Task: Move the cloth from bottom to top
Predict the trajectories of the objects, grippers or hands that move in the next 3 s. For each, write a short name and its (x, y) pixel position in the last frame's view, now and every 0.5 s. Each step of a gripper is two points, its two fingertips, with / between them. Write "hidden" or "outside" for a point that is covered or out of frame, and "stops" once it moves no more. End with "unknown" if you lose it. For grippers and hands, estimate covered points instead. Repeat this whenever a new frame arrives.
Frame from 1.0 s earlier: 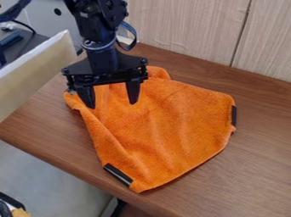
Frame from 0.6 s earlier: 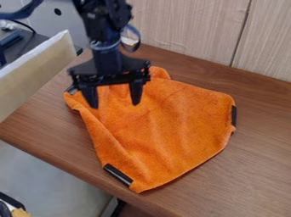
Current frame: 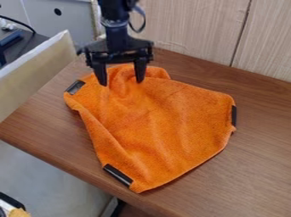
orange cloth with black tape: (152, 123) (152, 122) (151, 117) (159, 106) (164, 99) (165, 101) (168, 103)
black robot gripper: (104, 86)/(140, 82) (120, 94)/(152, 94) (130, 93)/(159, 93) (142, 85)/(169, 85) (147, 80)/(173, 80) (149, 78)/(176, 78) (151, 75)/(181, 74)

